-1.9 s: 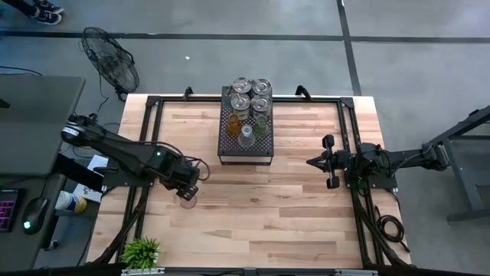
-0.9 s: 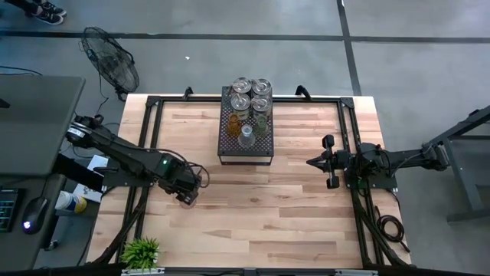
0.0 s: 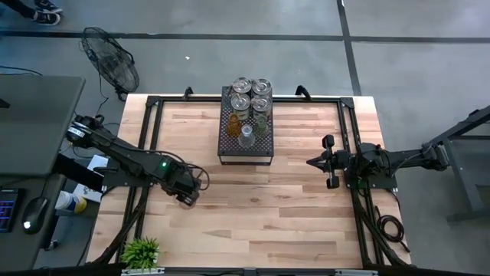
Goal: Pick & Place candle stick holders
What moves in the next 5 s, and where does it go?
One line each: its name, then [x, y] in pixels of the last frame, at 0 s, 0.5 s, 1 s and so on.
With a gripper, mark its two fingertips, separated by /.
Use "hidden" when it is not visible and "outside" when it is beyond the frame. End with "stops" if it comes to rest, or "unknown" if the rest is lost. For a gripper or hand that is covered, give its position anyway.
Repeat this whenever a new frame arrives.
pink glass candlestick holder: [188, 199] [188, 199] [188, 199] [188, 199] [190, 199] [195, 197] [203, 185] [214, 160] [218, 144] [221, 139] [224, 137]
robot's left gripper: [177, 193]/[183, 197] [179, 195]/[182, 197] [182, 196]/[183, 197] [185, 197]/[186, 197] [189, 197]/[190, 197] [195, 194]/[195, 194] [200, 185]/[200, 185] [209, 158]/[209, 158] [211, 137]/[211, 137] [219, 136]/[219, 136] [222, 134]/[222, 134]

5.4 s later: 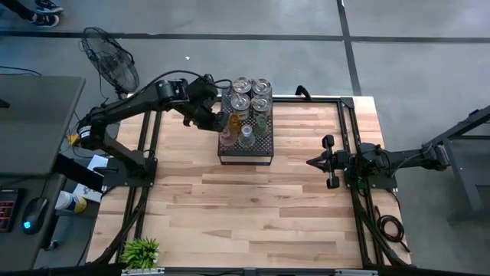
robot's left gripper: [221, 131]/[221, 131] [223, 137]/[223, 137] [225, 135]/[226, 135] [225, 133]/[226, 133] [225, 133]/[227, 134] [224, 133]/[228, 134] [222, 131]/[228, 132] [218, 117]/[223, 121] [207, 135]/[210, 141] [203, 154]/[203, 162] [195, 163]/[194, 171]

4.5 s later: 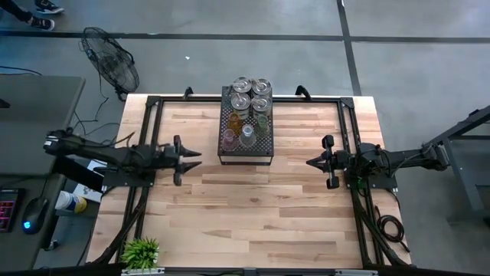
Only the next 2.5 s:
robot's left gripper: [203, 154]/[203, 162] [195, 163]/[194, 171] [194, 168]/[192, 176] stops

